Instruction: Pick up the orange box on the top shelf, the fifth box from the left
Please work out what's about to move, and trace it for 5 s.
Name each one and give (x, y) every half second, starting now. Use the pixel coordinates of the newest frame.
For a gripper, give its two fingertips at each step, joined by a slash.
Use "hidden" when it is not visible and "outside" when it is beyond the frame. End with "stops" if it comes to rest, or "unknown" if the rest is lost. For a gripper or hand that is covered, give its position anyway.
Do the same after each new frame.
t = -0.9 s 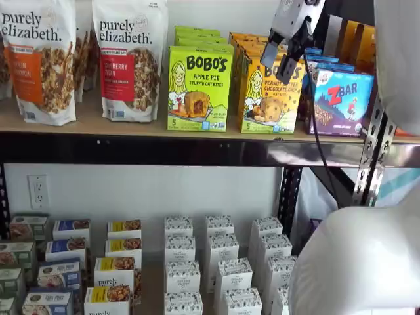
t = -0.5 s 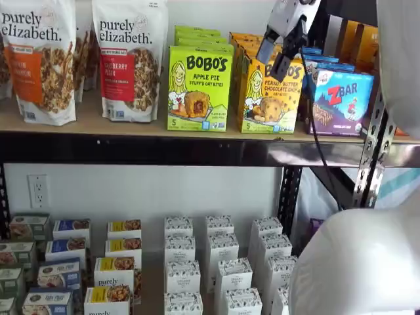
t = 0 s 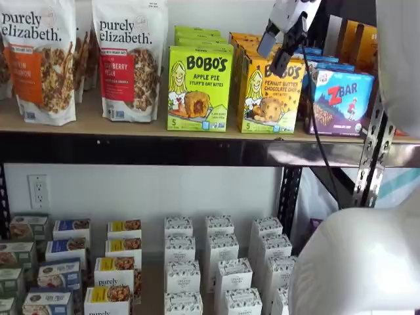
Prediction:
white gripper with black fingers: (262, 55)/(276, 74) (272, 54)/(286, 72) (271, 51)/(284, 70) (271, 48)/(283, 68) (271, 45)/(281, 66) (269, 51)/(280, 71) (268, 56)/(279, 75) (266, 61)/(277, 81) (265, 65)/(275, 85) (264, 68)/(273, 88) (263, 69)/(271, 89)

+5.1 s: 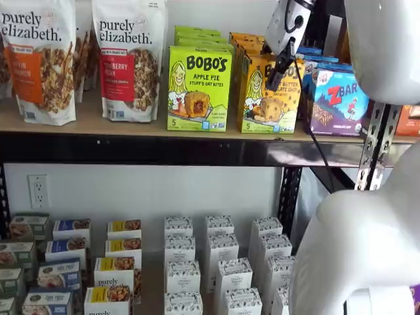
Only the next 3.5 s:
orange Bobo's peanut butter chocolate chip box: (270, 94) (271, 94) (271, 94) (271, 94) (272, 94) (272, 94) (274, 91) (282, 88)
white gripper with black fingers: (262, 70)/(271, 89) (264, 77)/(269, 90) (264, 79)/(268, 91) (265, 80)/(268, 91) (266, 81)/(268, 89) (266, 81)/(268, 89) (268, 79)/(270, 86) (277, 74)/(279, 82)

